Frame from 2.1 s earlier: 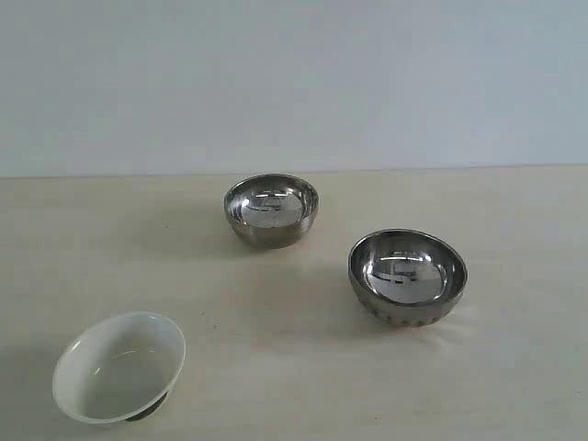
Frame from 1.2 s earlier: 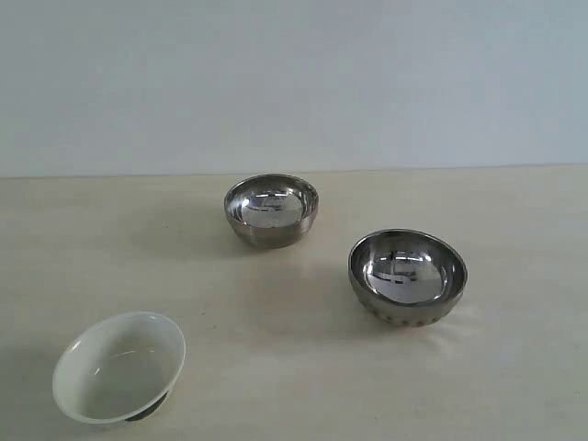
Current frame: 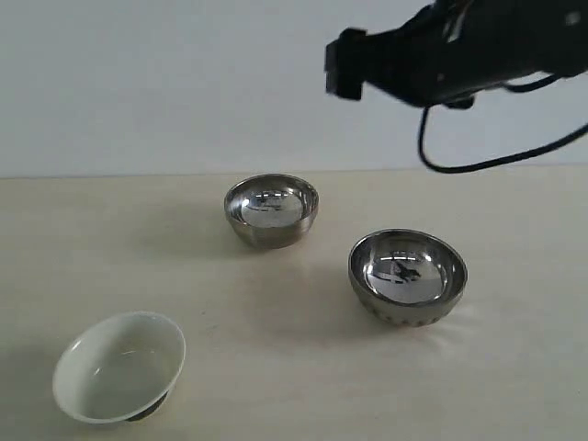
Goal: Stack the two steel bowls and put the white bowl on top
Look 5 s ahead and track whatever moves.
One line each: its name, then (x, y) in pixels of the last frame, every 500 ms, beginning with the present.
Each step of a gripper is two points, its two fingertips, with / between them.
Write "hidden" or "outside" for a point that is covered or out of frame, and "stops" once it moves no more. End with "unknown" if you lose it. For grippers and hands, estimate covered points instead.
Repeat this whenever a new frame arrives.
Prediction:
smooth steel bowl: (271, 210) (271, 210) (270, 211) (265, 216) (260, 238) (255, 260) (252, 279) (251, 281) stops
robot's right gripper: (327, 89)/(400, 96) (284, 186)/(344, 191) (276, 211)/(327, 215) (293, 215)/(302, 215) (305, 207)/(307, 207) (296, 228)/(298, 227) (292, 265)/(294, 265) (293, 266)/(294, 265) (290, 269)/(299, 266) (282, 231)/(316, 221) (456, 240)/(498, 231)

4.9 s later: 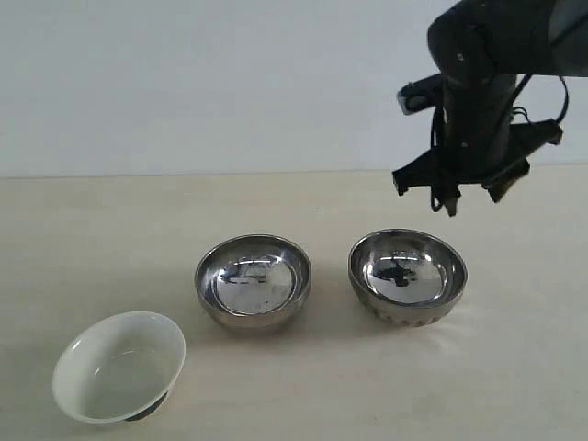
smooth steel bowl: (253, 284) (253, 284) (253, 284) (253, 284) (253, 284) (253, 284) (257, 286) (263, 286) stops
steel bowl with dimpled base: (407, 277) (407, 277) (401, 266) (398, 221) (321, 210) (262, 248) (261, 261) (264, 266) (265, 268) stops
robot's right gripper: (447, 209)/(489, 196) (432, 275)/(468, 268) (444, 260)/(447, 259) (442, 210)/(443, 210) (359, 198)/(360, 198) (302, 234)/(303, 234) (301, 248)/(302, 248) (286, 241)/(313, 239) (294, 200)/(297, 199) (303, 232)/(303, 232) (270, 185)/(270, 185)

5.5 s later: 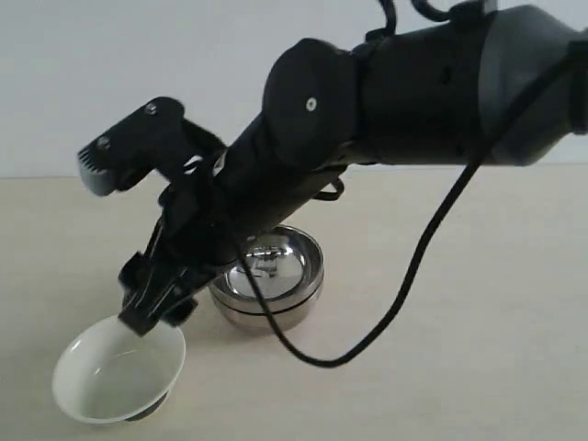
white ceramic bowl: (119, 367) (119, 367) (124, 367) (172, 318) (221, 269) (269, 220) (279, 253) (275, 269) stops
robot's right gripper: (129, 310)/(179, 250) outside/(113, 404) outside/(116, 413) (104, 417)/(104, 416) (81, 325)/(81, 324) (231, 240)/(231, 239) (247, 283)/(247, 282) (231, 295)/(250, 267) (248, 260)/(249, 259) (263, 295)/(263, 295) (256, 228)/(256, 228)

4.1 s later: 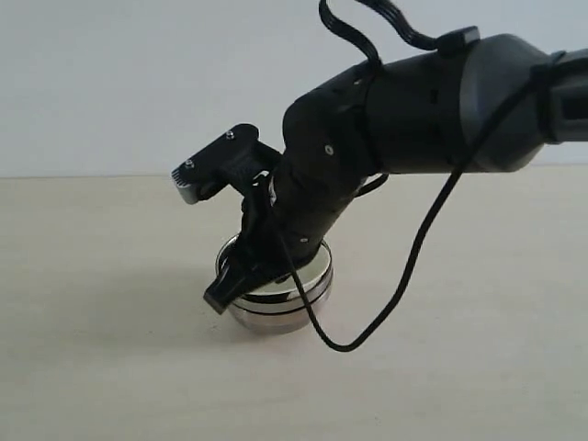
robot's right gripper: (256, 273)/(256, 272) (263, 301)/(264, 300) (261, 206)/(261, 206) (335, 244)/(335, 244) (316, 244)/(316, 244) (324, 233)/(324, 233) (323, 250)/(323, 250) (229, 213)/(229, 213) (202, 238)/(202, 238) (214, 252)/(214, 252) (233, 177)/(233, 177)

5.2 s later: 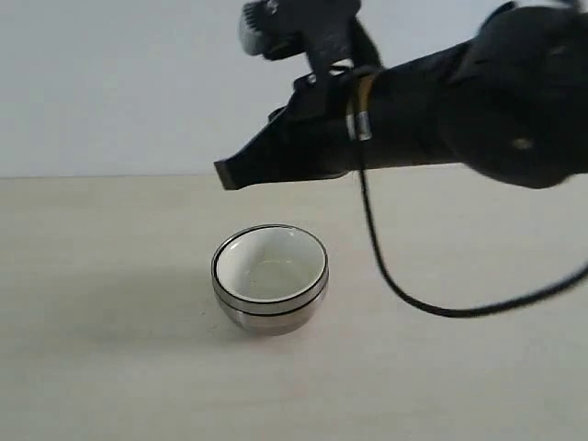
robot's right gripper: (266, 144)/(266, 144) outside outside outside outside outside outside outside outside outside outside

